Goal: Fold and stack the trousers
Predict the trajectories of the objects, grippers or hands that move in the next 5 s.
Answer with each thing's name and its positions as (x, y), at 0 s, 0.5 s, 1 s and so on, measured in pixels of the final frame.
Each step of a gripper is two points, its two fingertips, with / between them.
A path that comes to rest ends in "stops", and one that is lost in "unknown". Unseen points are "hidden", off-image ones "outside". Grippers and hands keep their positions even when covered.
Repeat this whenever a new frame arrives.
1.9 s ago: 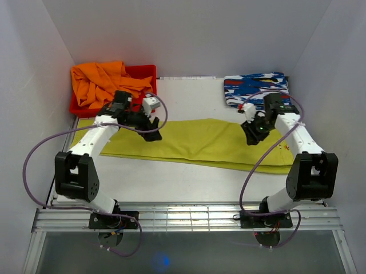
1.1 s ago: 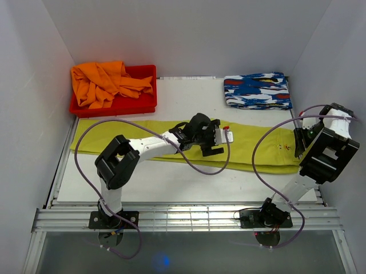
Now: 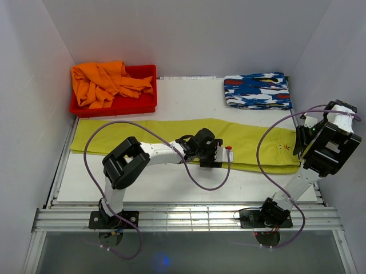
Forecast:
robot's left gripper: (215, 149)/(214, 163) (217, 154)/(216, 159) (216, 155)/(215, 160) (214, 157)/(214, 162) (214, 159)/(214, 160) (214, 158)/(214, 158) (214, 157)/(214, 157) (213, 156)/(213, 156) (212, 150)/(212, 150) (208, 167)/(208, 167) (208, 158)/(208, 158)
robot's right gripper: (294, 155)/(301, 157) (298, 157)/(305, 159) (299, 159)/(307, 162) (300, 160)/(306, 162) (302, 161)/(303, 162) (297, 159)/(306, 162) (296, 158)/(305, 161) (298, 159)/(298, 160) (304, 151)/(304, 151) (298, 169)/(298, 169) (297, 153)/(297, 153)

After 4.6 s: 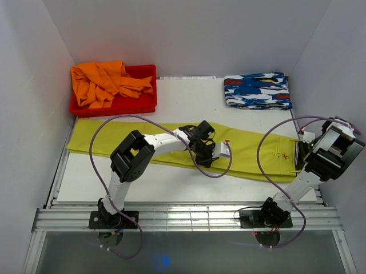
yellow-green trousers: (191, 148) (187, 140) (185, 145) stops
robot's left gripper: (209, 168)/(209, 168) (207, 154)/(207, 154) (200, 163)/(200, 163) (207, 133)/(210, 147) (227, 154)/(227, 162) (238, 159)/(236, 169) (235, 167)/(235, 167) (235, 167)/(235, 167) stops
robot's right gripper: (298, 170)/(298, 170) (296, 150)/(296, 150) (288, 174)/(288, 174) (281, 167)/(288, 165) (278, 158)/(290, 161) (282, 157)/(295, 164) (281, 163)/(292, 172) (280, 161)/(291, 171) (282, 159)/(293, 169) (284, 159)/(295, 169) (279, 164)/(288, 174)

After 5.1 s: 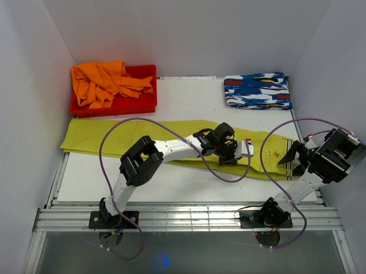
yellow-green trousers: (185, 146) (184, 146) (184, 147) (182, 151) (182, 151) stops
robot's left gripper: (237, 166)/(237, 166) (236, 163)/(236, 163) (237, 165)/(237, 165) (233, 176)/(233, 176) (232, 175)/(232, 178) (202, 126)/(210, 138) (183, 117)/(192, 124) (196, 125)/(198, 127) (196, 127)/(196, 127) (198, 153)/(198, 153) (197, 153)/(198, 153)
robot's right gripper: (279, 164)/(288, 174) (280, 165)/(291, 176) (280, 166)/(290, 176) (279, 166)/(289, 176) (283, 172)/(283, 172) (285, 169)/(285, 169) (288, 144)/(305, 134) (260, 120)/(275, 109) (238, 123)/(246, 117) (224, 123)/(230, 117) (224, 144)/(225, 141)

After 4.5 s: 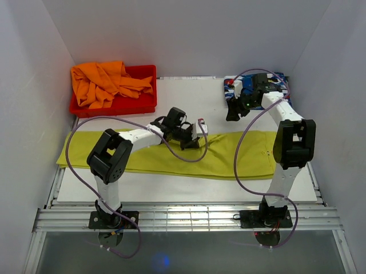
robot's left gripper: (199, 147)/(199, 147) (197, 154)/(197, 154) (192, 128)/(197, 133) (199, 128)/(205, 128) (211, 129)/(214, 127) (215, 128)/(215, 127) (212, 127)/(212, 127) (212, 128)/(212, 128) (209, 127)/(209, 127) (208, 124)/(208, 124) (205, 119)/(209, 120)
robot's right gripper: (227, 120)/(233, 114) (223, 144)/(226, 139) (225, 136)/(225, 136) (227, 134)/(227, 134) (228, 135)/(231, 131) (267, 139)/(274, 135) (282, 162)/(290, 162) (285, 168)/(293, 169) (289, 173)/(289, 173) (289, 178)/(289, 178) (293, 178)/(293, 178)

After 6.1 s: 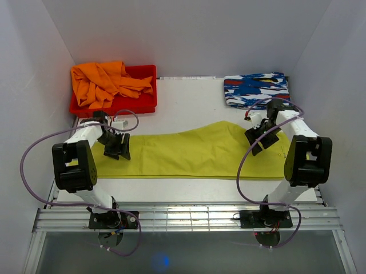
yellow-green trousers: (193, 155) (198, 149) (201, 148) (201, 148) (201, 148) (200, 148) (175, 144) (194, 147) (198, 148) (200, 148) (200, 151)
robot's left gripper: (119, 158)/(130, 158) (118, 147)/(128, 145) (80, 139)/(94, 135) (80, 144)/(94, 141) (88, 147)/(94, 145) (86, 144)/(87, 144) (78, 119)/(79, 119) (144, 127)/(145, 127) (173, 131)/(174, 131) (181, 138)/(181, 138) (182, 144)/(182, 144)
robot's right gripper: (254, 154)/(264, 148) (255, 158)/(265, 154) (260, 159)/(272, 153) (261, 160)/(273, 152) (261, 160)/(273, 153) (252, 160)/(263, 152) (237, 149)/(248, 142) (255, 153)/(268, 149) (257, 158)/(270, 154) stops

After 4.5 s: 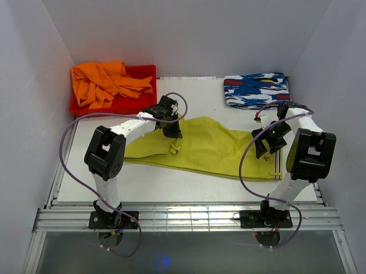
yellow-green trousers: (200, 148) (200, 152) (200, 152) (200, 152) (200, 152) (200, 152) (200, 151) (183, 147) (163, 143) (172, 144) (182, 144)
robot's left gripper: (181, 137)/(181, 137) (182, 144)/(182, 144) (180, 145)/(181, 145) (178, 142)/(193, 143) (113, 129)/(121, 125) (121, 155)/(126, 149) (127, 151)/(128, 149) (115, 145)/(115, 145) (104, 127)/(104, 127) (129, 120)/(129, 120) (173, 128)/(173, 128)
robot's right gripper: (257, 157)/(270, 153) (257, 157)/(270, 154) (257, 157)/(270, 154) (255, 157)/(268, 153) (244, 153)/(256, 148) (247, 158)/(259, 152) (255, 156)/(268, 151) (261, 150)/(275, 149) (248, 149)/(258, 151) (236, 155)/(239, 156) (236, 157)/(236, 157)

